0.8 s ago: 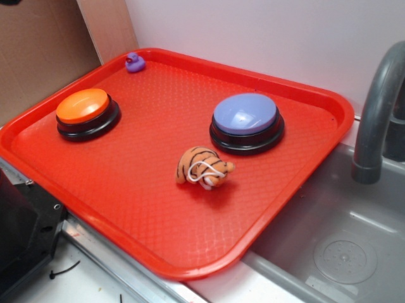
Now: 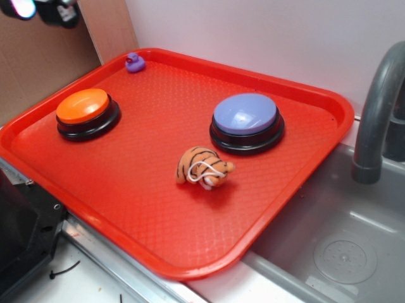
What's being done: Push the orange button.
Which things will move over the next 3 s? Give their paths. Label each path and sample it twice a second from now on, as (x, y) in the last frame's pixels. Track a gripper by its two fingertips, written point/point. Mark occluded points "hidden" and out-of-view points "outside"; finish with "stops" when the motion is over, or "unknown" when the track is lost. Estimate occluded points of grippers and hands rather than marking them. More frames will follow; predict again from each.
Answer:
robot's right gripper: (49, 23)/(83, 29) (70, 70)/(103, 78) (73, 94)/(105, 103) (78, 95)/(109, 103) (68, 76)/(100, 83) (62, 65)/(94, 73) (59, 50)/(90, 57)

